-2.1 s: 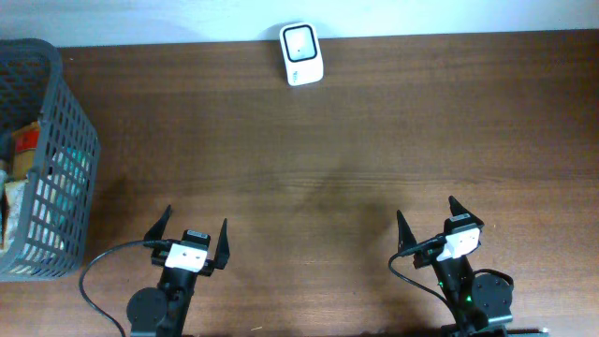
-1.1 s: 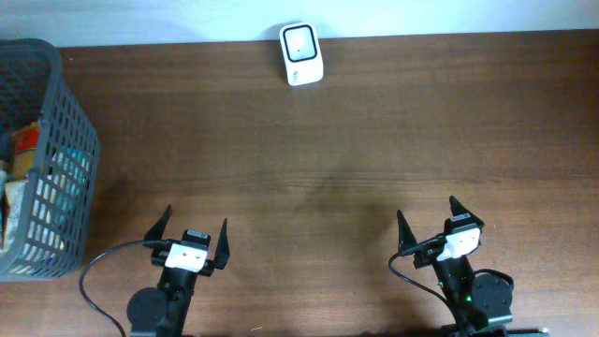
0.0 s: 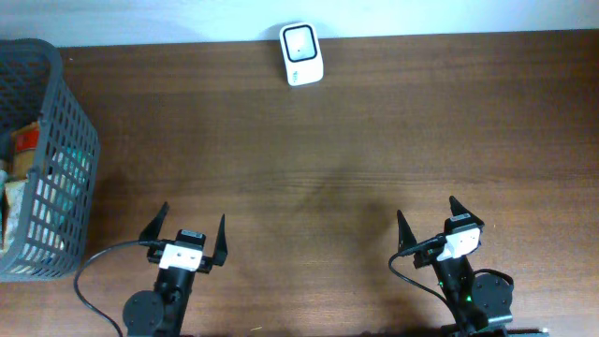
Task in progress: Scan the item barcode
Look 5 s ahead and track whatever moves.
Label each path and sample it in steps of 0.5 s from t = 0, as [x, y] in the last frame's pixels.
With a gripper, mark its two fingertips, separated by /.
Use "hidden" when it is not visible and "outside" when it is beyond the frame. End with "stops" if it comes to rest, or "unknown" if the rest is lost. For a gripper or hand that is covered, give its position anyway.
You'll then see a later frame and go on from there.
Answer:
white and yellow snack bag: [15, 215] [15, 215] [15, 215] [15, 215] [15, 215] [13, 203] [22, 155] [117, 167] [212, 180] stops
robot's left gripper: [167, 205]/[220, 217] [150, 150]/[209, 165] [144, 89]/[198, 92] outside [11, 212]/[33, 201] [28, 204]/[28, 204] outside [215, 109]/[215, 109] [200, 147]/[238, 152] outside outside/[28, 189]

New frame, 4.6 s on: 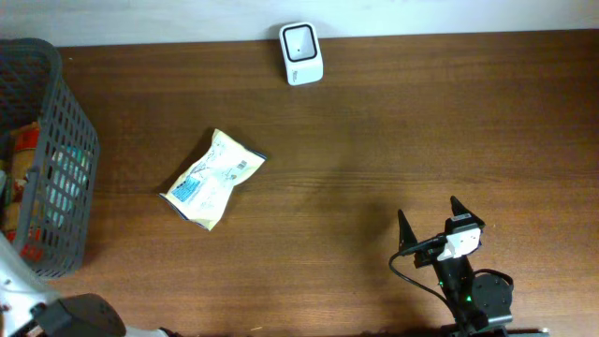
orange spaghetti packet: [22, 190] [22, 190] [22, 188] [21, 185] [24, 104] [218, 122] [274, 145] [283, 163] [290, 177] stops
teal wipes pouch: [60, 191] [60, 191] [60, 191] [60, 191] [60, 191] [60, 191] [60, 191] [60, 191] [60, 191] [60, 191] [8, 120]
robot's left gripper: outside outside/[37, 194] [9, 207]/[39, 201] [21, 199]/[22, 199] outside [246, 119]/[248, 119] [276, 161]/[296, 161] [70, 45]/[128, 27] [1, 182]/[38, 161] [58, 177]/[70, 172] outside

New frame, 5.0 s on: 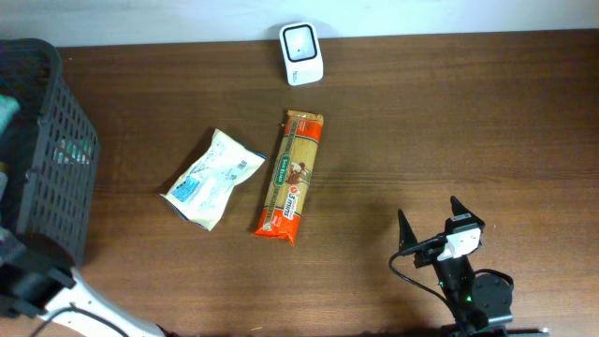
teal wipes pouch: [2, 112] [281, 113] [344, 138] [373, 166] stops
small teal tissue pack: [74, 152] [74, 152] [74, 152] [74, 152] [74, 152] [80, 152] [82, 153] [82, 153] [82, 153] [44, 117] [73, 85]
robot's left gripper: outside [305, 72]/[305, 72] [371, 122]/[402, 134] [75, 11]/[133, 1] outside [38, 172]/[68, 147] [52, 156]/[76, 134] [28, 126]/[51, 97] [62, 161]/[81, 137] [74, 151]/[75, 150] [1, 59]/[3, 58]

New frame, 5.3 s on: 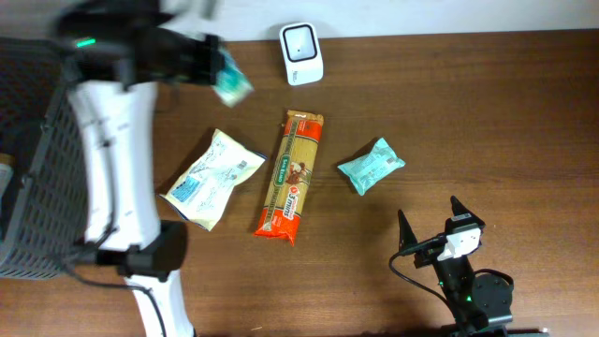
small teal tissue pack: [229, 81] [326, 156] [328, 170] stops
white tube with gold cap: [1, 198] [1, 198] [1, 198] hidden hidden [1, 198] [8, 176] [70, 78] [235, 152] [246, 169] [256, 185]
robot's left gripper: [228, 64]/[230, 64] [317, 137]/[352, 157] outside/[49, 34] outside/[18, 148] outside/[28, 181] outside/[13, 203] outside [87, 82]/[87, 82] [245, 151]/[245, 151] [272, 165]/[272, 165] [244, 144]/[288, 144]

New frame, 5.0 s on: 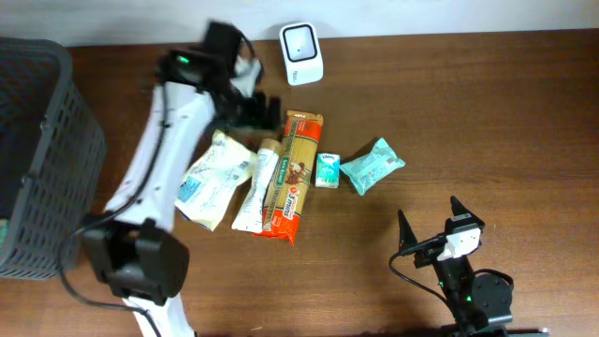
small teal tissue pack: [1, 231] [1, 231] hidden hidden hidden hidden hidden hidden [241, 172] [242, 182] [241, 183]
robot's left gripper: [239, 132]/[284, 132] outside/[1, 52] outside/[23, 189] outside/[22, 215] outside/[3, 240] outside [153, 102]/[160, 101] [237, 160]/[242, 161] [233, 172]/[238, 173] [191, 138]/[236, 141] [37, 96]/[98, 84]

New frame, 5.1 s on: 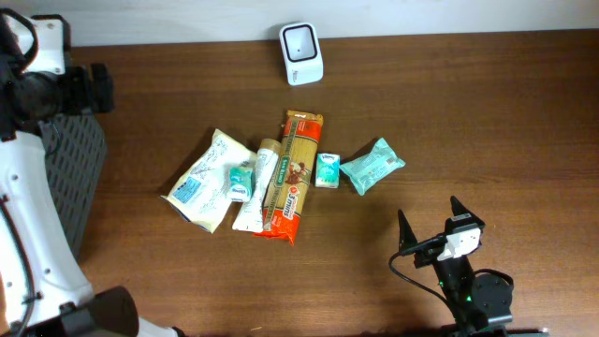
robot's left gripper: [50, 86]/[111, 82] [82, 96]/[133, 96] [53, 74]/[109, 72] outside/[30, 72] outside/[32, 78] stops
robot's right gripper: [402, 211]/[449, 198] [402, 211]/[449, 198] [402, 211]/[449, 198] [402, 211]/[449, 198] [402, 211]/[449, 198] [396, 213]/[442, 196] [371, 209]/[406, 194] [324, 198]/[355, 176] [301, 186]/[335, 189] [314, 153]/[340, 164] [319, 130]/[345, 139]

